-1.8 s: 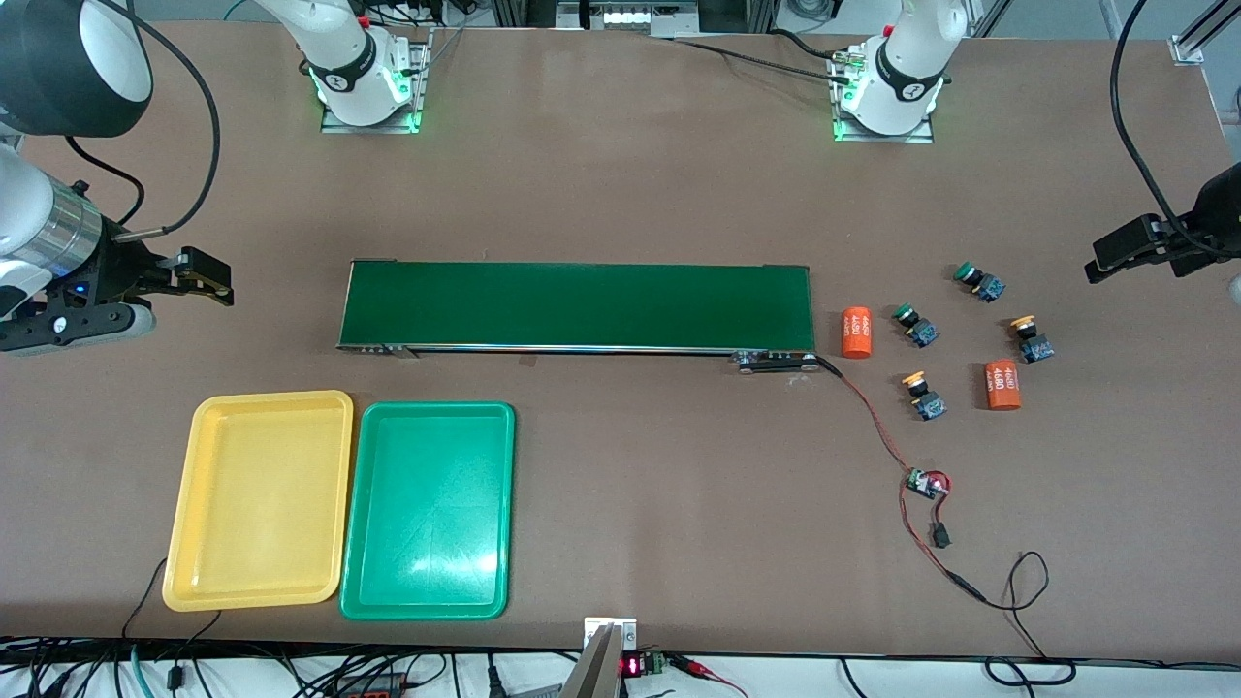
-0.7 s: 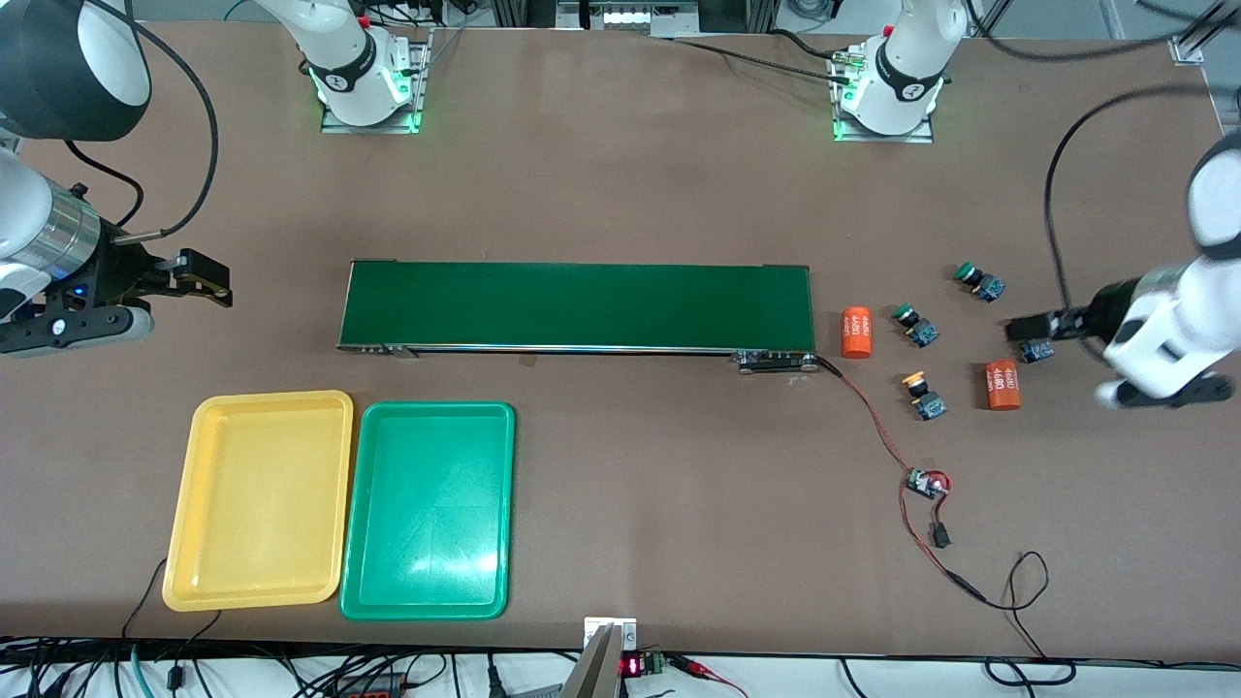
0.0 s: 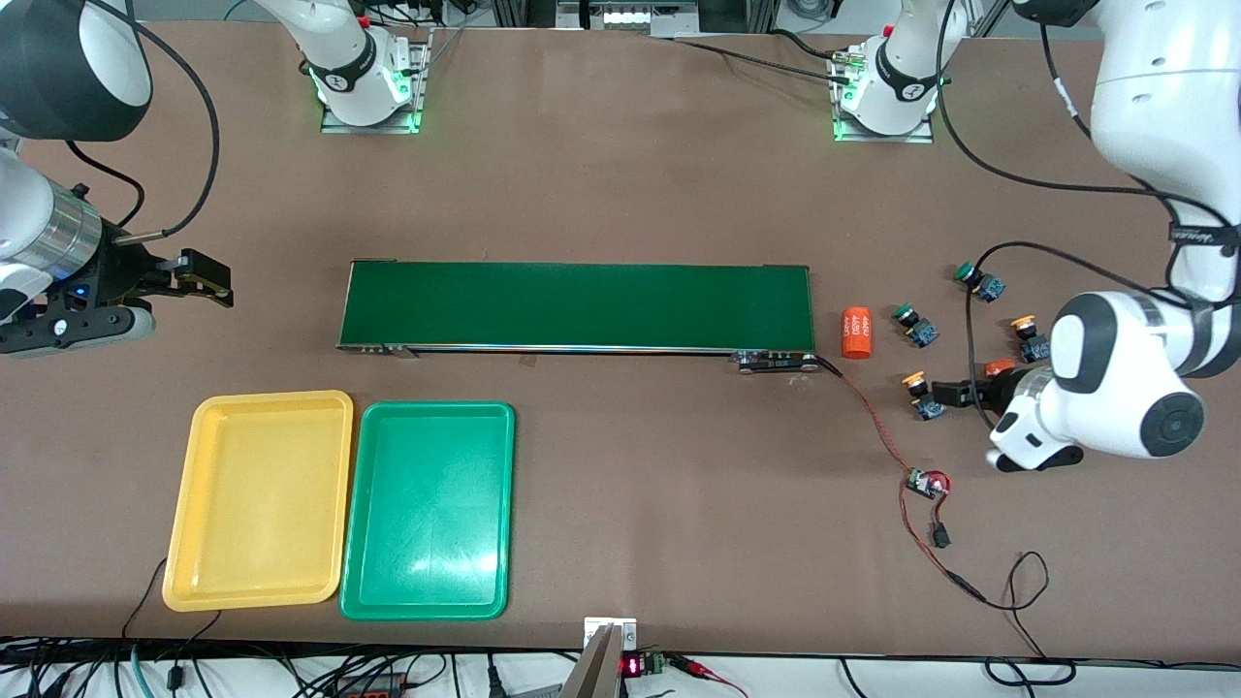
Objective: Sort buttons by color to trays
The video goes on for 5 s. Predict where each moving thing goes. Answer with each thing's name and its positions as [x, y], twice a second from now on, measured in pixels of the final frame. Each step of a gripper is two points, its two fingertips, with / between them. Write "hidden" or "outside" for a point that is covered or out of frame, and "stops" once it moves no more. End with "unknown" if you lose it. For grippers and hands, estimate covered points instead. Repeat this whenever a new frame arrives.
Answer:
yellow push button: [923, 396] [923, 396] [919, 396] [916, 397] [850, 341] [793, 287] [785, 296] [778, 306] [767, 307] [756, 306] [744, 306]
robot's left gripper: [935, 387]/[986, 381] [908, 401]/[956, 393] [902, 403]/[936, 395] [908, 404]/[930, 399] [826, 343]/[851, 345] [785, 290]/[808, 294] [774, 309]/[804, 314] [787, 320]/[839, 326] [837, 327]/[888, 330] [840, 341]/[889, 348] [846, 339]/[890, 346]
robot's right gripper: [152, 313]/[227, 302] [153, 314]/[228, 302] [154, 315]/[228, 304] [149, 318]/[223, 307] [149, 318]/[223, 307] [149, 318]/[223, 308] [149, 318]/[223, 308] [149, 318]/[224, 307] [186, 313]/[254, 302] [217, 291]/[281, 281] [302, 246]/[363, 243]

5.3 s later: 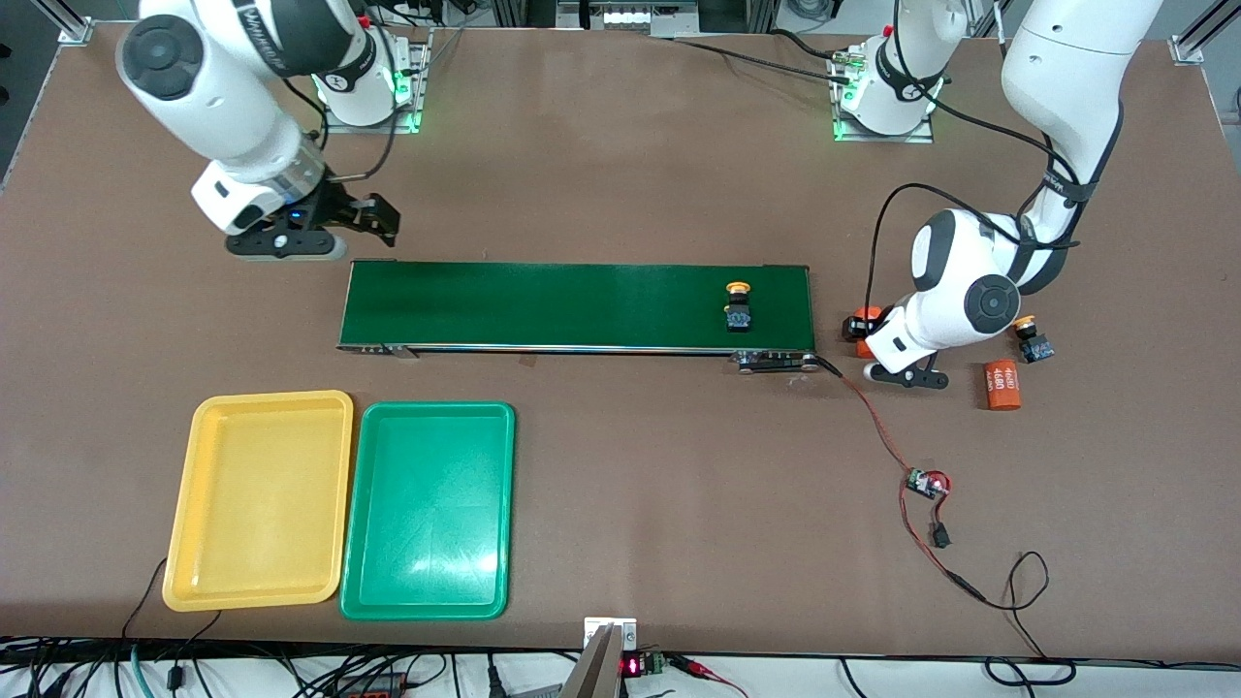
yellow push button: [737, 306] [726, 306] [715, 306] [705, 306] [693, 306] [682, 306] [670, 306] [659, 306] [646, 306] [636, 304] [623, 304]
orange cylinder: [867, 332] [853, 326] hidden [788, 298] [772, 302] [766, 300] [754, 299] [743, 299] [731, 299] [721, 299] [709, 299]
robot's left gripper: [847, 335]/[879, 339] [828, 323]/[854, 330] [792, 283]/[813, 301] [792, 286]/[805, 310] [768, 286]/[780, 315] [798, 294]/[825, 340] [890, 307]/[934, 342] [898, 322]/[951, 319] [913, 348]/[958, 332] [905, 343]/[948, 327] [905, 331]/[930, 322]
robot's right gripper: [330, 243]/[391, 243] [388, 242]/[448, 242] [409, 243]/[468, 241] [408, 243]/[467, 242] [416, 239]/[475, 241] [418, 244]/[477, 246] [422, 249]/[480, 251] stops

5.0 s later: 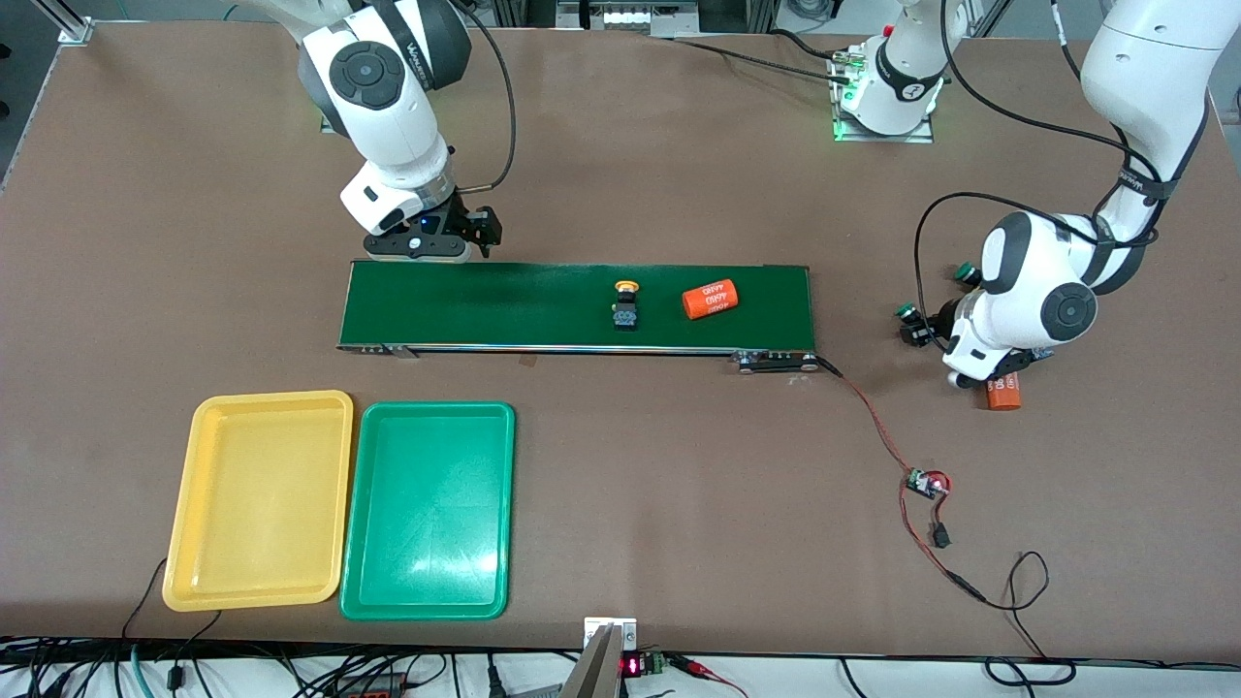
yellow push button: [624, 304] [613, 304] [602, 304] [590, 304] [578, 304] [564, 304] [552, 304] [545, 304] hidden hidden hidden
orange cylinder: [710, 299] [699, 299] [685, 299] [673, 299] [662, 299] [649, 299] [637, 299] [625, 299] [613, 299] [602, 299] [590, 299]
green push button: [913, 324] [904, 325] [837, 306] hidden hidden [762, 302] [750, 302] [738, 302] [725, 302] [715, 302] [703, 302]
robot's left gripper: [904, 331]/[933, 321] [902, 337]/[924, 332] [832, 314]/[857, 315] [786, 293]/[810, 301] [757, 298]/[792, 312] [818, 295]/[874, 305] [953, 303]/[1001, 292] [974, 289]/[1018, 266] [974, 298]/[1015, 274] [974, 299]/[1013, 275] [968, 289]/[996, 273]
robot's right gripper: [426, 252]/[484, 254] [466, 272]/[523, 271] [484, 280]/[540, 278] [489, 279]/[544, 283] [496, 282]/[550, 288] [503, 286]/[557, 292] [510, 288]/[563, 293] [526, 292]/[572, 295] [537, 299]/[555, 300] [520, 306]/[538, 308] [359, 351]/[383, 350]

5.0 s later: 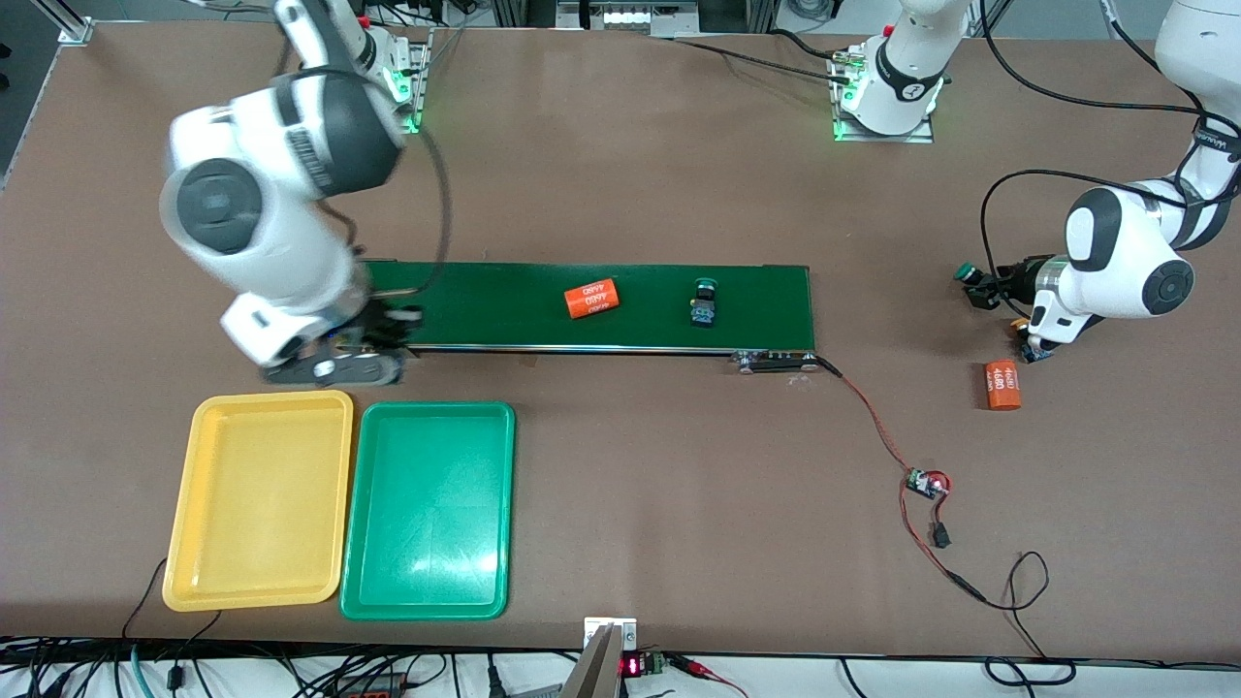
yellow push button: hidden [277, 413] [257, 450] [266, 471] [283, 469] stops
orange cylinder: [591, 299] [579, 299] [566, 299] [554, 299] [543, 299] [533, 299] [521, 299] [509, 299] [498, 299] [487, 299] [476, 297]
green push button: [704, 302] [692, 302] [678, 302] [667, 302] [657, 302] [645, 301] [634, 301] [622, 301] [610, 301] [599, 301] [588, 301]
green push button: [979, 281] [988, 286] [905, 293] [794, 287] [745, 285] [752, 295] [741, 295] [730, 295] [720, 295] [710, 295] [698, 295]
robot's left gripper: [968, 290]/[998, 272] [978, 289]/[997, 278] [887, 302]/[911, 297] [779, 292]/[804, 295] [739, 288]/[762, 293] [744, 305]/[792, 311] [855, 336]/[906, 329] [943, 363]/[991, 352] [983, 372]/[1035, 370] [978, 386]/[1027, 389] [989, 387]/[1015, 391]
robot's right gripper: [374, 345]/[397, 344] [269, 397]/[293, 394] [247, 438]/[268, 435] [259, 463]/[280, 461] [247, 462]/[291, 459] [230, 433]/[287, 431] [259, 356]/[320, 355] [306, 284]/[366, 284] [405, 260]/[462, 262] [441, 275]/[495, 276] [452, 285]/[507, 285]

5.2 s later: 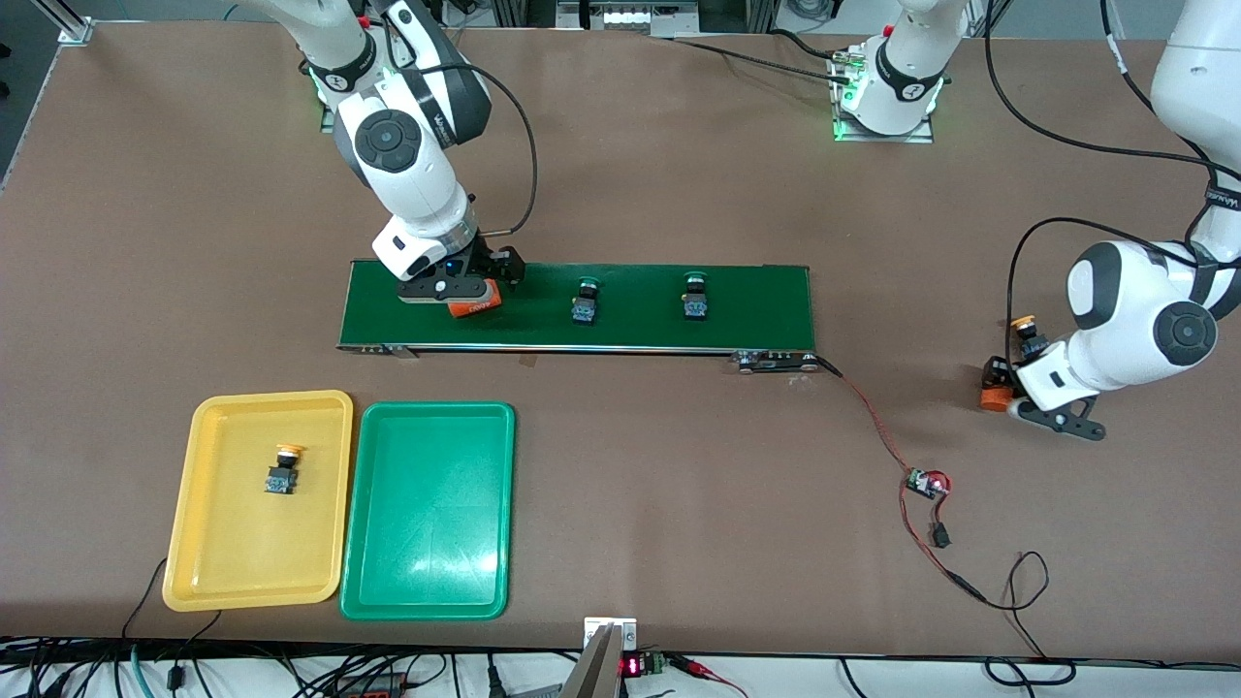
orange cylinder: [473, 297] [462, 297] [450, 297] [438, 297] [426, 297] [415, 297] [405, 297] [396, 297] hidden hidden hidden
green push button: [584, 301] [573, 301] [562, 301] [550, 301] [539, 301] [528, 301] [520, 301] hidden hidden [441, 430] [431, 454]
green push button: [694, 295] [683, 295] [673, 295] [661, 295] [649, 295] [638, 295] [628, 295] [615, 295] [603, 295] [591, 295] [579, 295]
orange cylinder: [999, 388] [904, 355] [810, 321] [774, 309] [768, 307] [761, 304] [750, 304] [737, 304] [725, 304] [713, 304] [701, 304]
robot's left gripper: [985, 385]/[1011, 393] [854, 333]/[875, 354] [784, 292]/[792, 318] [771, 298]/[772, 325] [767, 288]/[766, 314] [791, 287]/[798, 336] [996, 315]/[1032, 363] [1053, 312]/[1105, 324] [1032, 340]/[1081, 335] [1020, 360]/[1067, 352] [1033, 362]/[1054, 358]
robot's right gripper: [456, 288]/[509, 289] [464, 294]/[518, 293] [465, 294]/[518, 294] [465, 292]/[518, 297] [472, 294]/[524, 300] [490, 291]/[542, 295] [506, 295]/[539, 297] [488, 316]/[508, 317] [440, 371]/[461, 370] [429, 430]/[449, 428] [424, 447]/[443, 446]

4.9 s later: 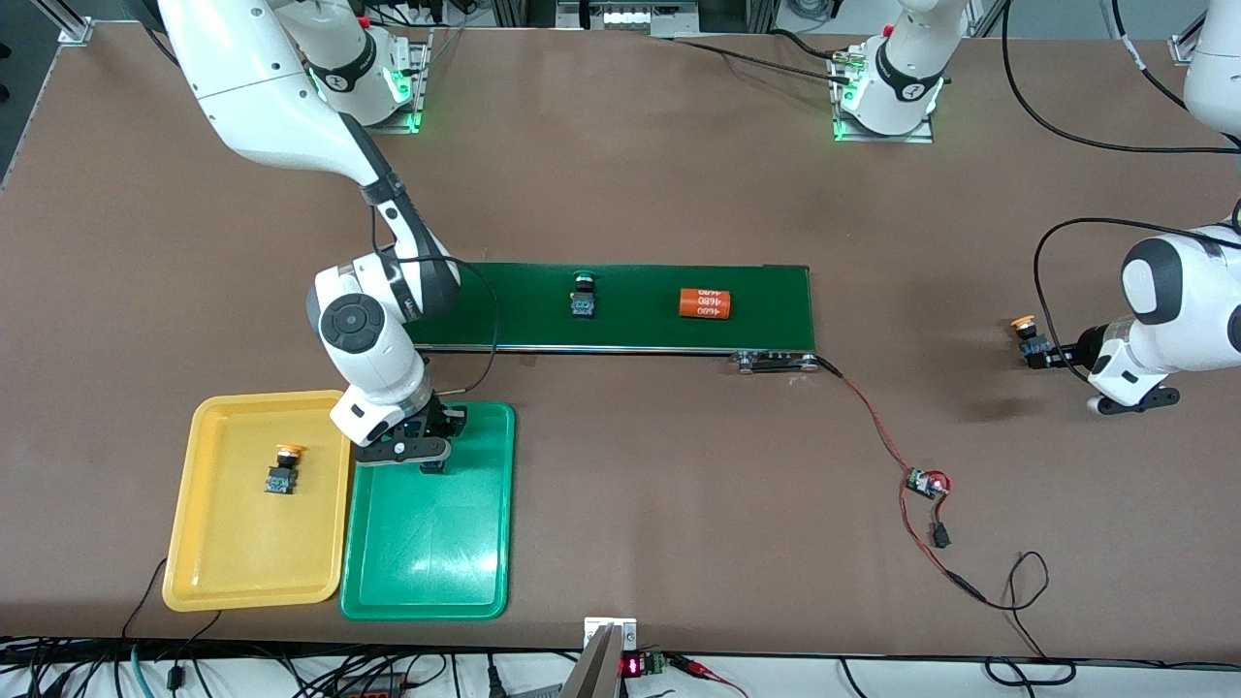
green push button: [582, 295] [570, 295] [558, 293] [546, 293] [535, 293] [523, 293] [516, 293] hidden [388, 328] [306, 386] [293, 421]
orange cylinder: [704, 304] [692, 304] [680, 303] [669, 302] [657, 302] [646, 302] [634, 302] [622, 302] [611, 302] [601, 302] [591, 302]
yellow push button: [1032, 339] [1036, 331] [1006, 316] [945, 303] [847, 295] [801, 296] [768, 299] [757, 304] [745, 302] [734, 302] [725, 302]
robot's left gripper: [1029, 362]/[1058, 357] [1040, 354]/[1058, 351] [1035, 338]/[1055, 336] [925, 325]/[945, 330] [838, 318]/[857, 325] [772, 316]/[791, 321] [760, 322]/[781, 327] [788, 335]/[843, 344] [968, 331]/[1031, 323] [1048, 310]/[1117, 300] [1052, 294]/[1124, 285]
robot's right gripper: [426, 444]/[445, 443] [413, 449]/[453, 446] [396, 427]/[452, 425] [421, 337]/[480, 337] [457, 317]/[514, 322] [484, 306]/[538, 311] [488, 309]/[534, 314] [481, 323]/[504, 325] [358, 354]/[384, 354] [291, 415]/[317, 414] [282, 452]/[306, 451]

